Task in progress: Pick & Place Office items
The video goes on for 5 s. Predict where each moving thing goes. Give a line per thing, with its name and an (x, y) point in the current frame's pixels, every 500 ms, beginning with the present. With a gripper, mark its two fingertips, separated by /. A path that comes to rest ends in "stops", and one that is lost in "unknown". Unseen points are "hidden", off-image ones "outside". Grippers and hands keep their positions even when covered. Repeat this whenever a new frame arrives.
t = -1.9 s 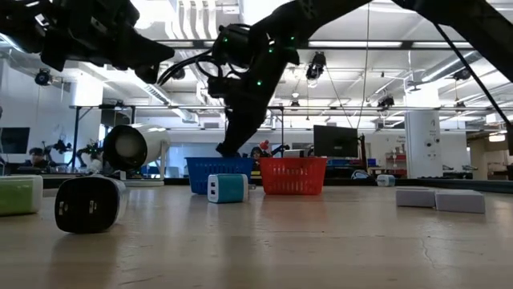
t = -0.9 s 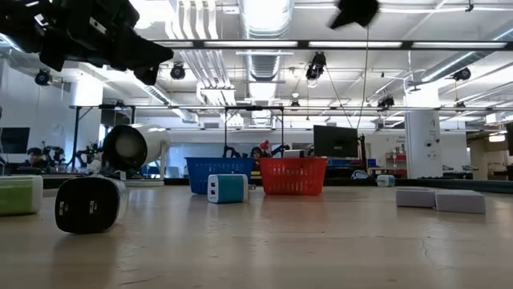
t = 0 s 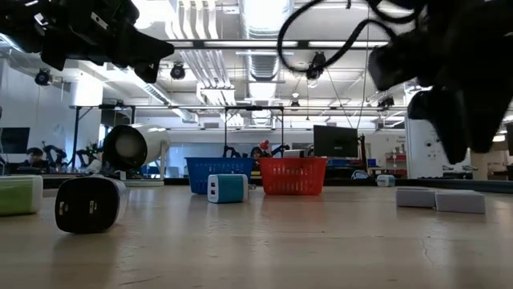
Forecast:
small flat grey box: (460, 201) (454, 186) (448, 172) (432, 135) (401, 65) (358, 58) (260, 106) hidden hidden hidden hidden
robot's right gripper: (479, 151)/(458, 163) (477, 204)/(459, 201) (485, 211)/(458, 205) (450, 129)/(430, 144) (401, 50)/(385, 74) (373, 69)/(367, 86) (250, 110)/(255, 109) (224, 153)/(232, 147) (268, 125)/(275, 118) (358, 151)/(378, 150) (374, 181)/(392, 175)

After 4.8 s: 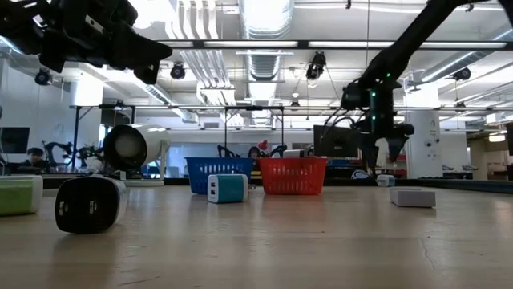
grey and white USB charger: (386, 181) (385, 177) (371, 161) (305, 93) hidden hidden hidden hidden hidden hidden hidden
robot's left gripper: (171, 52)/(171, 52) (170, 57)/(169, 57) (170, 58)/(169, 57) (171, 54)/(170, 53) (171, 51)/(171, 51) (167, 49)/(167, 49) (170, 38)/(170, 37) (111, 77)/(111, 77) (71, 92)/(63, 81) (42, 166)/(18, 167) (39, 210)/(10, 221)
robot's right gripper: (373, 170)/(392, 164) (377, 190)/(389, 186) (364, 167)/(374, 165) (298, 90)/(303, 98) (284, 156)/(290, 157) (283, 80)/(288, 88) (354, 37)/(353, 46) (363, 65)/(363, 66) (364, 56)/(364, 56) (363, 60)/(363, 60) (359, 65)/(359, 65)

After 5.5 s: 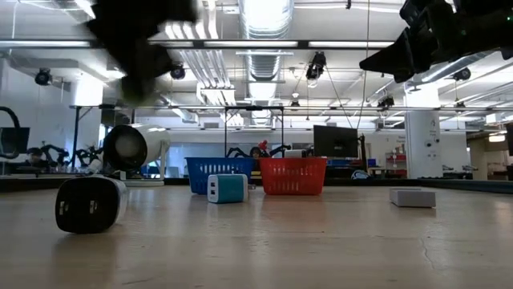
green USB charger: (137, 90) (260, 123) (279, 150) hidden hidden hidden hidden hidden hidden hidden hidden
teal USB charger: (228, 189) (228, 189) (228, 189) (228, 189) (228, 189) (230, 189) (232, 189) (265, 145) (290, 130) (289, 145) (284, 154)
robot's left gripper: (161, 110)/(152, 103) (279, 125)/(279, 124) (285, 130)/(284, 125) outside (140, 6)/(140, 6) (125, 72)/(125, 72) (125, 67)/(125, 67) (126, 68)/(124, 67) (136, 54)/(135, 53) (134, 51)/(133, 47) outside
robot's right gripper: (359, 66)/(359, 67) (355, 72)/(355, 72) (354, 78)/(354, 78) (316, 82)/(316, 82) (281, 148)/(273, 148) (243, 178)/(222, 170) (241, 205)/(225, 200) (254, 132)/(244, 133) (301, 149)/(298, 148) (287, 117)/(285, 123) (322, 92)/(320, 101)

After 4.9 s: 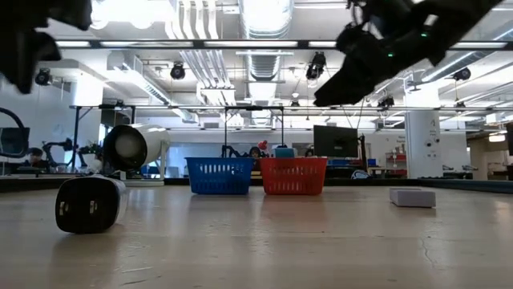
robot's left gripper: (26, 93)/(14, 84) outside outside outside (135, 93)/(134, 88) (276, 140)/(277, 140) (279, 124)/(283, 120) (163, 35)/(159, 19) (124, 83)/(124, 83) (120, 94)/(119, 94) (116, 107)/(116, 106)
robot's right gripper: (314, 96)/(312, 105) (337, 80)/(333, 88) (335, 82)/(332, 88) (335, 82)/(332, 89) (333, 76)/(330, 84) (334, 78)/(330, 82) (336, 83)/(331, 87) (330, 69)/(319, 77) (260, 83)/(227, 73) (215, 102)/(155, 93) (176, 164)/(108, 145)

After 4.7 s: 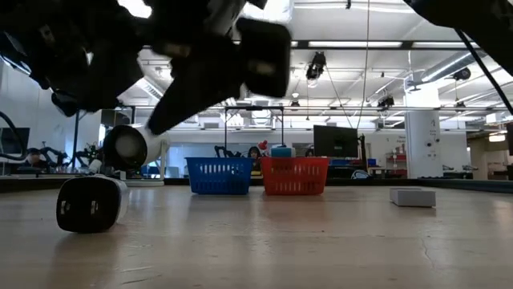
white charger with black face: (91, 205) (91, 205) (69, 205) (58, 205) (58, 205) (76, 185) (116, 144) (155, 103) (255, 55) (278, 80) (289, 116)
robot's left gripper: (117, 105)/(117, 104) (117, 106)/(117, 106) (112, 100)/(111, 100) (95, 97)/(89, 93) (117, 103)/(24, 101) (94, 176)/outside (75, 205)/(23, 209) (161, 118)/(129, 119) (269, 37)/(266, 34) (294, 104)/(295, 101) (289, 123)/(291, 121)
robot's right gripper: (162, 120)/(99, 103) (163, 153)/(93, 138) (136, 119)/(124, 121) (237, 28)/(237, 28) (311, 61)/(311, 61) (318, 67)/(318, 67) (320, 70)/(320, 70) (324, 97)/(324, 97) (337, 120)/(337, 120) (334, 115)/(334, 115) (336, 119)/(336, 119)

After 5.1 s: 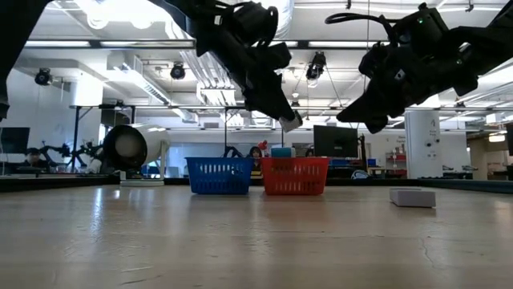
small white charger: hidden hidden hidden hidden hidden hidden hidden hidden (188, 116) (256, 113) (284, 153)
robot's left gripper: (289, 123)/(292, 119) (169, 80)/(157, 49) outside outside outside outside outside outside (77, 147)/(52, 137) (262, 119)/(266, 114) (288, 161)/(291, 157)
robot's right gripper: (336, 119)/(336, 119) (338, 123)/(338, 123) (338, 123)/(338, 123) (329, 106)/(329, 106) (327, 104)/(327, 104) (327, 104)/(327, 104) (327, 104)/(327, 104) (327, 105)/(327, 105) (328, 107)/(328, 107) (335, 124)/(335, 124) (350, 145)/(350, 145)

